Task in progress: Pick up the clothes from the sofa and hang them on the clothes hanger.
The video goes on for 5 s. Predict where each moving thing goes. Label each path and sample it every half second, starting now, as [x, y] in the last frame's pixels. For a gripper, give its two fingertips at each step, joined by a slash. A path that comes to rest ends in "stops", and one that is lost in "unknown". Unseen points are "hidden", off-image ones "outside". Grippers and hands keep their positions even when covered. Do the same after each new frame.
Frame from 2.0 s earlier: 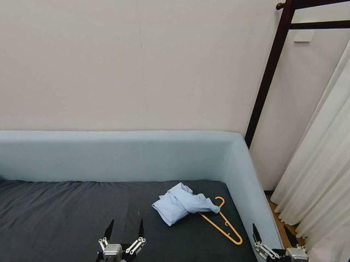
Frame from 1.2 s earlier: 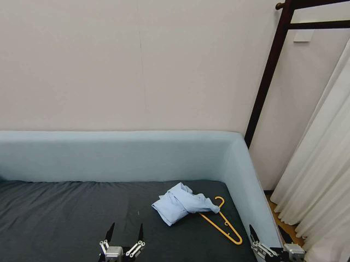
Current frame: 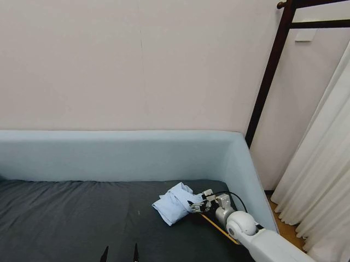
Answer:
light blue shirt: [182, 204] [182, 204] [182, 204] [182, 197] [180, 180] [179, 162] [178, 172] [176, 199] [177, 217] stops
robot's left gripper: [109, 249]/[135, 246] [110, 248]/[136, 244] [109, 247]/[135, 243] [108, 247]/[134, 244] [103, 241]/[129, 236] [104, 239]/[130, 234] [96, 242]/[123, 235] [98, 245]/[125, 238] [105, 245]/[131, 241] [108, 244]/[133, 241] [100, 251]/[127, 247]
robot's right gripper: [204, 194]/[190, 200] [199, 199]/[188, 204] [195, 202]/[192, 203] [194, 195]/[194, 195] [190, 136]/[190, 136] [187, 79]/[187, 79] [151, 55]/[151, 55] [192, 121]/[192, 121] [225, 197]/[225, 197] [231, 192]/[225, 195] [205, 191]/[189, 197]

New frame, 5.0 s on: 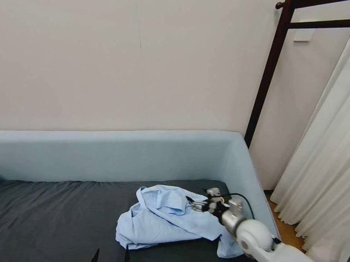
light blue shirt: [177, 218] [177, 218] [177, 218] [177, 218] [177, 218] [175, 218] [175, 214] [174, 208] [174, 203] stops
robot's left gripper: [100, 251]/[127, 247] [97, 259]/[124, 254] outside/[122, 260] outside/[122, 258] outside/[121, 257] [94, 259]/[121, 253] [103, 227]/[128, 223] [102, 186]/[123, 186] [107, 172]/[123, 179] [131, 169]/[140, 180] [150, 180]/[156, 192]
robot's right gripper: [205, 191]/[189, 197] [166, 197]/[151, 205] [158, 198]/[143, 203] [151, 205]/[144, 207] [150, 209]/[150, 209] [152, 195]/[152, 195] [165, 165]/[165, 165] [181, 139]/[181, 139] [173, 135]/[173, 135] [181, 134]/[181, 134] [186, 134]/[186, 134]

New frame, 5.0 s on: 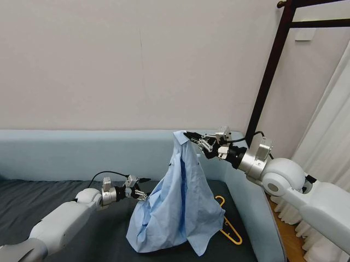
light blue shirt: [177, 203] [177, 204] [178, 205] [177, 203] [178, 184] [175, 147] [165, 143] [167, 177] [166, 205] [165, 222] [166, 224]
robot's left gripper: [150, 180]/[156, 192] [160, 185]/[166, 197] [166, 190]/[169, 196] [160, 185]/[160, 185] [143, 139]/[143, 139] [129, 89]/[129, 89] [105, 90]/[105, 90] [115, 111]/[115, 111] [125, 152]/[125, 152] [132, 175]/[132, 175] [139, 179]/[139, 179]
robot's right gripper: [186, 134]/[186, 134] [184, 134]/[184, 134] [184, 134]/[184, 135] [190, 141]/[190, 141] [202, 143]/[202, 143] [210, 88]/[210, 88] [205, 89]/[205, 89] [213, 105]/[213, 105] [199, 144]/[199, 144] [190, 180]/[189, 180] [203, 184]/[199, 184]

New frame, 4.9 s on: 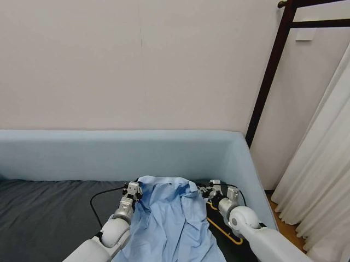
orange plastic hanger: [215, 217] [215, 217] [215, 217] [215, 217] [215, 217] [215, 204] [218, 184] [214, 186] [203, 209] [195, 200] [189, 195]
robot's left gripper: [138, 180]/[138, 180] [143, 179]/[143, 179] [144, 180]/[144, 180] [143, 182]/[143, 182] [145, 183]/[145, 183] [144, 182]/[145, 182] [143, 182]/[144, 182] [145, 177]/[145, 177] [151, 175]/[151, 175] [158, 176]/[158, 176] [178, 174]/[178, 174]
robot's right gripper: [197, 185]/[195, 185] [224, 196]/[214, 198] [230, 214]/[216, 218] [229, 215]/[218, 218] [225, 218]/[222, 219] [227, 207]/[226, 207] [232, 176]/[232, 176] [235, 190]/[234, 191] [229, 215]/[228, 216] [217, 203]/[216, 204] [208, 188]/[207, 189]

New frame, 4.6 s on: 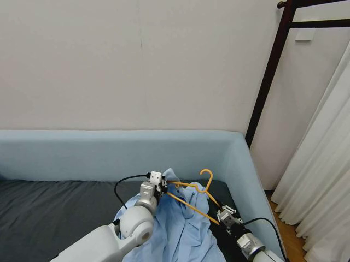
orange plastic hanger: [194, 197] [187, 194] [181, 191] [179, 188] [183, 185] [187, 181] [191, 180] [193, 181] [192, 182] [190, 176] [187, 170]
robot's left gripper: [164, 176]/[164, 176] [179, 173]/[179, 173] [175, 175]/[175, 175] [175, 183]/[176, 183] [155, 186]/[163, 189] [139, 169]/[156, 182] [149, 161]/[156, 178] [172, 163]/[175, 179] [177, 170]/[178, 183] [176, 175]/[176, 178] [177, 177]/[177, 177]
robot's right gripper: [215, 200]/[214, 201] [206, 187]/[206, 188] [199, 181]/[198, 182] [198, 183]/[198, 183] [199, 178]/[199, 179] [205, 178]/[204, 179] [208, 176]/[207, 177] [212, 176]/[211, 177] [210, 177]/[209, 178] stops

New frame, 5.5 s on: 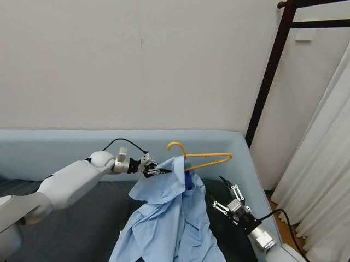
light blue shirt: [167, 217] [166, 215] [166, 214] [167, 213] [168, 212] [168, 212] [170, 211] [173, 210] [176, 208] [178, 206] [181, 204]
orange plastic hanger: [185, 163] [185, 160] [185, 157] [186, 156] [188, 155] [187, 154] [183, 156] [178, 158] [179, 156] [180, 155] [182, 154]
robot's left gripper: [169, 171]/[169, 171] [167, 166]/[167, 166] [170, 164]/[170, 165] [175, 163]/[175, 164] [173, 161]/[173, 162] [170, 163]/[170, 163] [167, 161]/[167, 161] [161, 162]/[161, 162] [158, 167]/[158, 167] [157, 162]/[156, 163] [163, 156]/[163, 157]
robot's right gripper: [221, 179]/[209, 189] [217, 191]/[201, 197] [204, 194]/[187, 193] [209, 191]/[192, 186] [206, 190]/[196, 187] [205, 190]/[204, 190] [213, 185]/[213, 185] [224, 172]/[224, 172] [226, 159]/[226, 159] [224, 157]/[224, 157] [218, 154]/[218, 154]

